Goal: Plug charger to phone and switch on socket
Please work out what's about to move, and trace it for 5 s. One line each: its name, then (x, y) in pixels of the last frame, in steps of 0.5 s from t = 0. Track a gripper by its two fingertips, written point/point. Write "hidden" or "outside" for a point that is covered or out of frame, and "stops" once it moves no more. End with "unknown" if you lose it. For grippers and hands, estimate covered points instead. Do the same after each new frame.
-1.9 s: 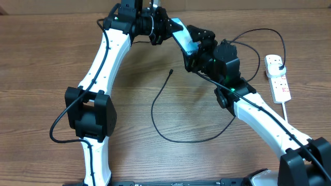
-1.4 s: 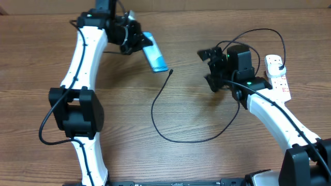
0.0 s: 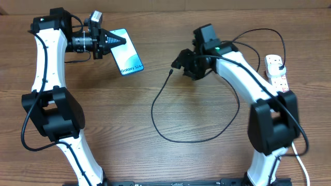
blue-screen smartphone: (126, 52) (126, 52) (126, 52) (126, 52) (126, 52) (126, 52) (131, 53) (136, 52) (138, 50) (141, 48) (143, 49)
robot's left gripper: (125, 41)/(125, 41) (125, 41)/(125, 41) (125, 41)/(125, 41) (125, 41)/(125, 41) (125, 41)/(125, 41) (125, 42)/(125, 42) (129, 42)/(129, 42) (139, 37)/(139, 36) (138, 35)/(138, 35) (142, 36)/(142, 36) (145, 38)/(145, 37)
robot's right gripper: (172, 66)/(183, 72) (165, 76)/(172, 79) (164, 72)/(168, 75) (168, 73)/(168, 73) (166, 74)/(166, 74) (171, 61)/(171, 61) (175, 73)/(175, 73) (156, 95)/(157, 95) (153, 88)/(153, 88) stops

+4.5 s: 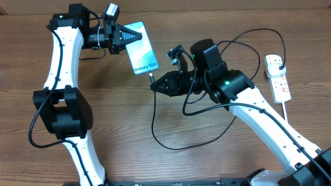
blue-screen smartphone: (141, 48) (143, 49) (144, 50) (145, 50) (146, 51) (146, 51) (147, 51) (147, 51) (147, 54) (146, 56) (145, 59)
robot's left gripper: (142, 36)/(142, 36) (145, 38)/(145, 37) (145, 38)/(145, 38) (145, 38)/(145, 38) (147, 39)/(147, 39) (147, 39)/(147, 39) (149, 40)/(149, 40) (149, 40)/(149, 40) (150, 42)/(150, 42) (149, 46)/(149, 46) (149, 47)/(149, 47)

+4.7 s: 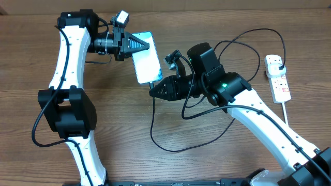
blue-screen smartphone: (146, 57) (145, 60) (144, 62) (144, 66) (144, 73) (144, 80) (144, 82) (144, 81) (144, 80) (144, 81) (143, 83)
robot's left gripper: (149, 47)/(149, 47) (149, 47)/(149, 47) (148, 49)/(148, 48) (146, 59)/(146, 59) (146, 65)/(147, 65) (147, 70)/(147, 70) (147, 77)/(147, 77) (144, 73)/(144, 73) (142, 73)/(144, 71) (140, 75)/(146, 71) (139, 78)/(147, 72)
robot's right gripper: (152, 91)/(152, 91) (152, 92)/(152, 92) (152, 87)/(156, 86) (156, 82)/(165, 82) (160, 85)/(172, 85) (162, 87)/(174, 87) (162, 87)/(174, 88) (162, 88)/(174, 88) (163, 89)/(174, 89) (164, 90)/(176, 91) (164, 91)/(176, 91)

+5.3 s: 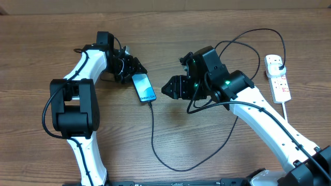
robot's left gripper: (137, 79)/(146, 72) (135, 80)/(145, 73) (134, 81)/(144, 74) (124, 64)/(137, 57) (103, 38)/(129, 31) (102, 40)/(129, 33) stops
robot's right gripper: (164, 91)/(176, 91) (164, 91)/(176, 92) (164, 91)/(176, 92) (181, 90)/(191, 91) (230, 79)/(234, 81) (279, 75)/(279, 75) (300, 75)/(300, 75) (302, 78)/(302, 78) (297, 77)/(297, 77) (288, 75)/(288, 75) (286, 76)/(286, 76)

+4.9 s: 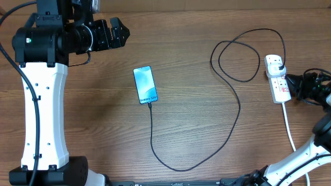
robot's right gripper: (287, 76)/(287, 76) (284, 75)/(284, 75) (284, 76)/(284, 76) (283, 77)/(283, 77) (283, 77)/(283, 77) (283, 77)/(283, 77) (283, 78)/(283, 78) (281, 78)/(281, 78) (291, 79)/(291, 79) (320, 57)/(320, 57) (295, 41)/(295, 41)

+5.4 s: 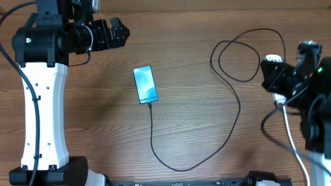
robot's right gripper: (263, 63)/(263, 63) (279, 80)/(279, 80) (254, 89)/(270, 96) (240, 94)/(264, 105) (237, 93)/(261, 104) (234, 89)/(257, 96) (235, 103)/(258, 107) (235, 105)/(257, 107) (236, 103)/(258, 104) stops

